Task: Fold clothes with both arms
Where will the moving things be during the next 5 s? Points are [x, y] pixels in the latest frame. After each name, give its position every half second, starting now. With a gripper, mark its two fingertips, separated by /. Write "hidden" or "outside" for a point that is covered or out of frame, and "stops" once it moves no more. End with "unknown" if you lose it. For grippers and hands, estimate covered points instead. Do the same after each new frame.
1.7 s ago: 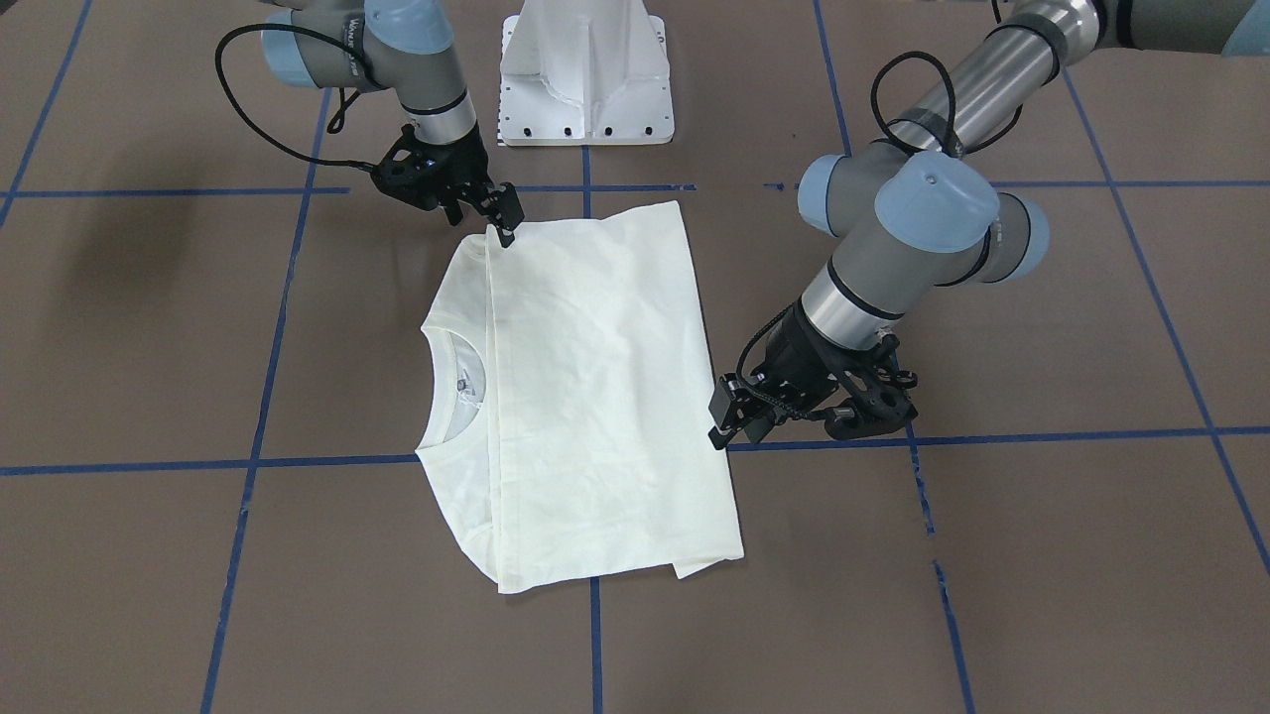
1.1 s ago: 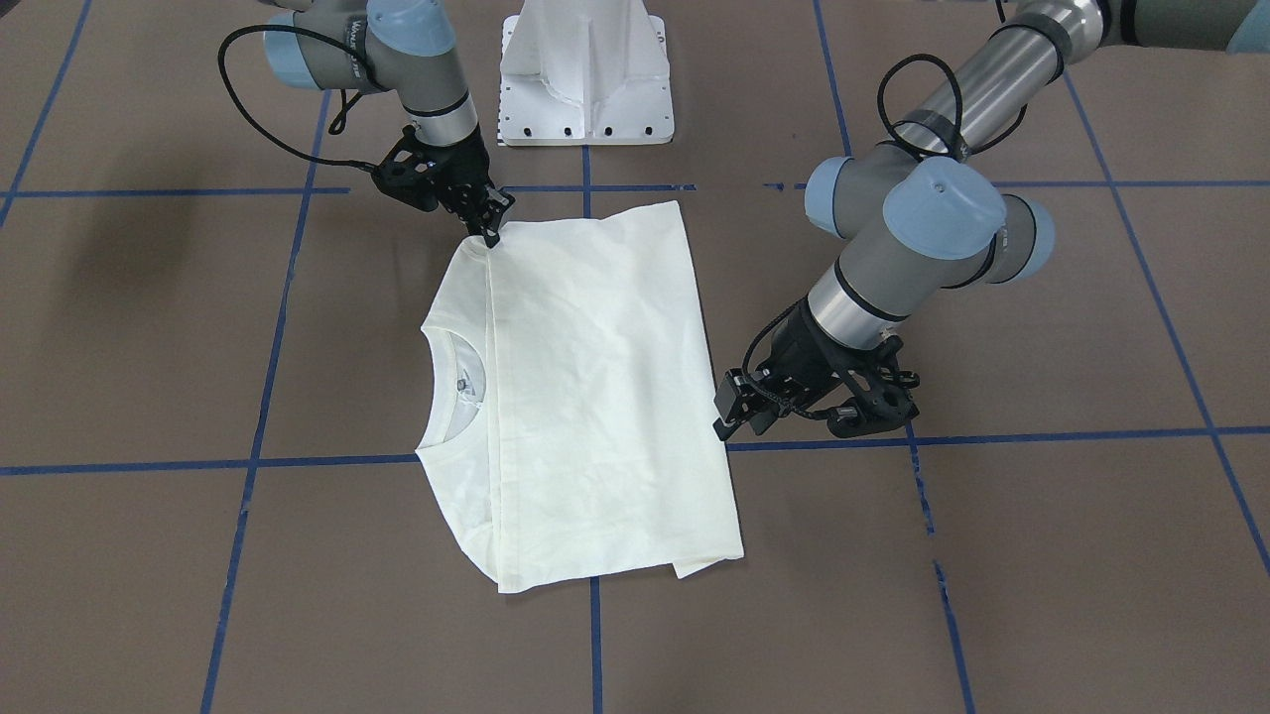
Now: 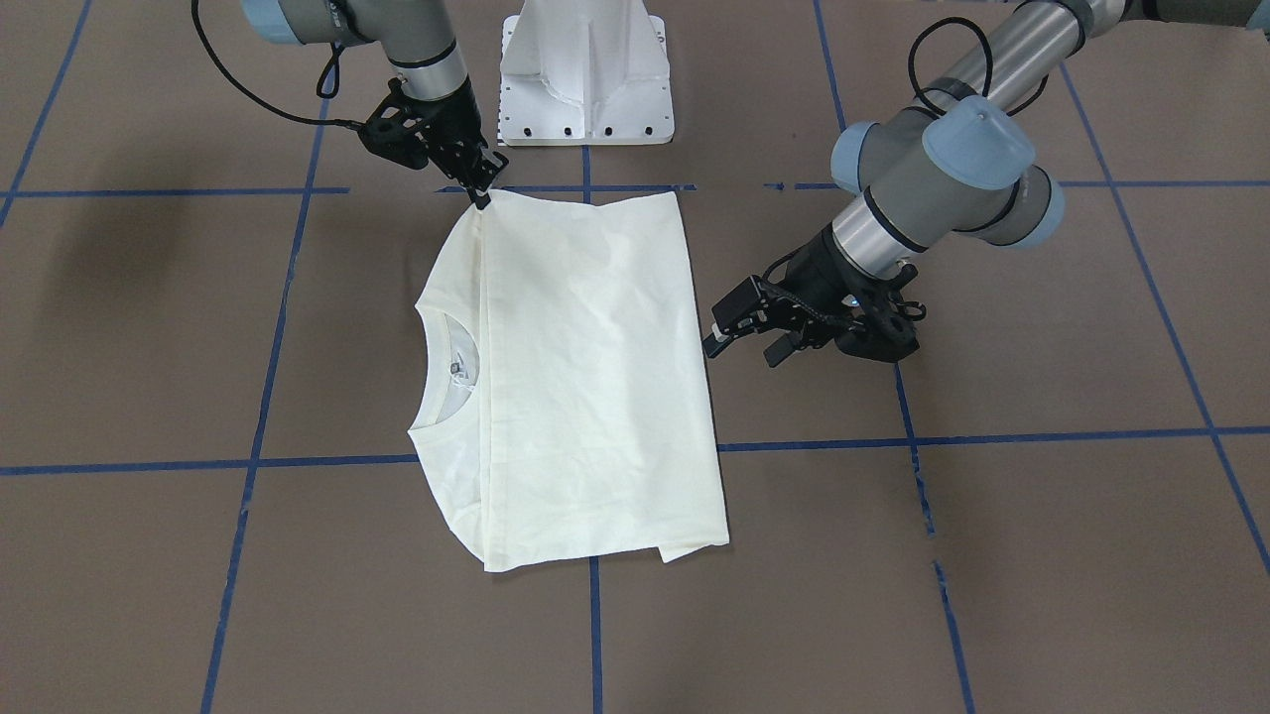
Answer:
white T-shirt: [575, 377] [571, 372] [568, 368] [568, 366] [568, 364] [568, 357] [569, 331] [568, 333] [570, 364] [573, 392] [580, 406]
robot's left gripper: [764, 361]/[707, 351] [714, 251]/[664, 251] [689, 216]/[650, 227] [679, 204]/[650, 213] [673, 199]/[655, 205] [668, 195]/[667, 195] [658, 134]/[657, 134] [668, 167]/[666, 168] [684, 262]/[682, 263] [695, 327]/[694, 327] [706, 386]/[705, 387]
robot's right gripper: [484, 209]/[484, 209] [482, 197]/[482, 197] [482, 196]/[482, 196] [483, 195]/[483, 195] [482, 195]/[482, 195] [483, 195]/[483, 194] [473, 159]/[473, 159] [466, 203]/[466, 203] [465, 321]/[465, 321] [479, 401]/[479, 401] [493, 444]/[493, 444]

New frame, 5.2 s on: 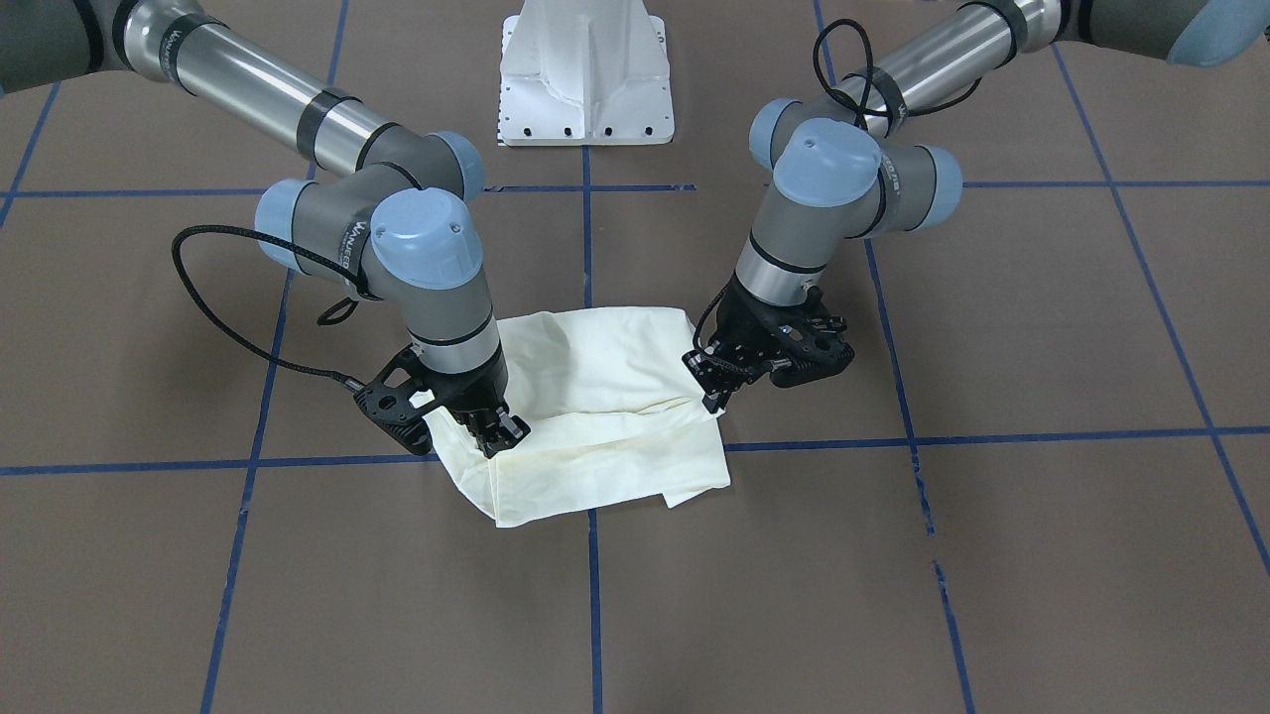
robot's left gripper: [712, 408]/[710, 408] [728, 446]/[727, 446] [761, 467]/[736, 471] [748, 439]/[747, 439] [710, 394]/[710, 394] [690, 355]/[690, 355] [688, 329]/[687, 329] [700, 294]/[699, 294] [677, 296]/[676, 296] [671, 334]/[671, 334] [688, 345]/[688, 345]
robot's right gripper: [492, 452]/[492, 452] [494, 472]/[494, 472] [487, 481]/[486, 481] [484, 483]/[483, 483] [482, 484]/[482, 484] [480, 485]/[480, 485] [479, 485]/[479, 485] [476, 488]/[476, 488] stops

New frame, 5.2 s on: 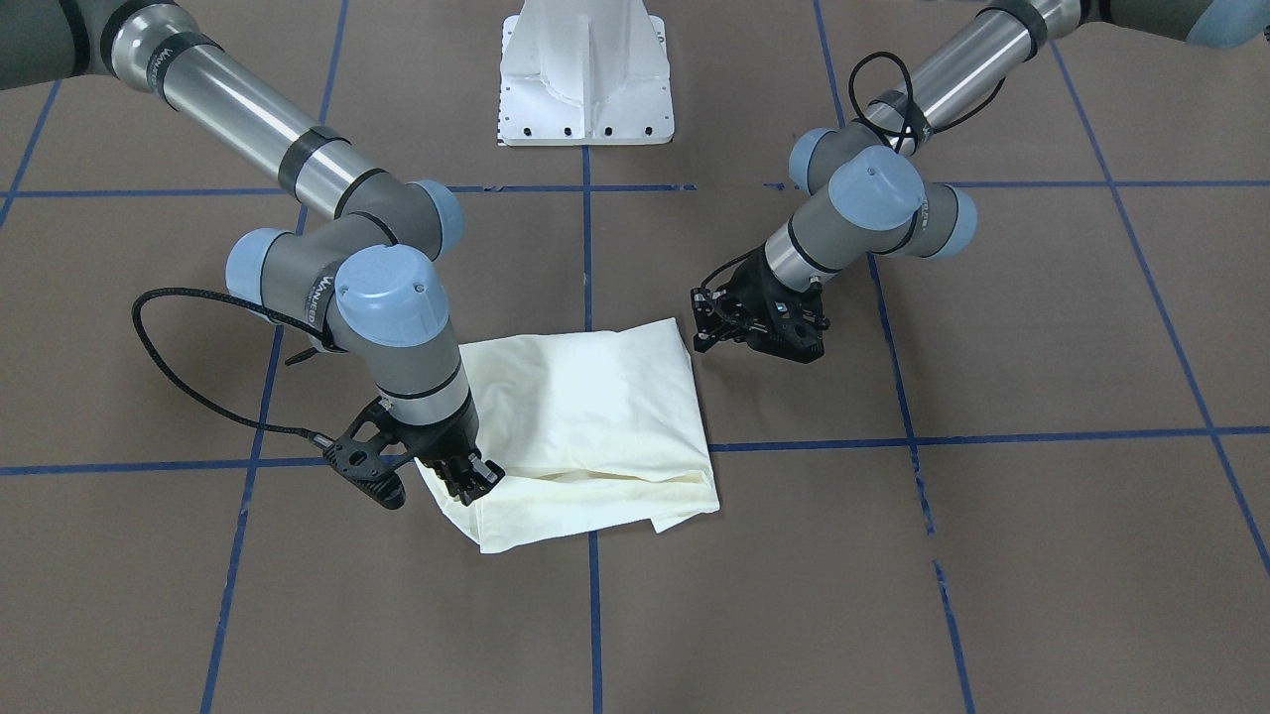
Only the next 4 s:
robot's left gripper: [698, 348]/[697, 347] [757, 369]/[757, 369] [930, 386]/[930, 386] [1222, 400]/[1209, 396] outside outside outside stops
robot's right gripper: [466, 499]/[461, 495] [400, 523]/[345, 491] [171, 495]/[103, 472] outside outside outside outside outside outside

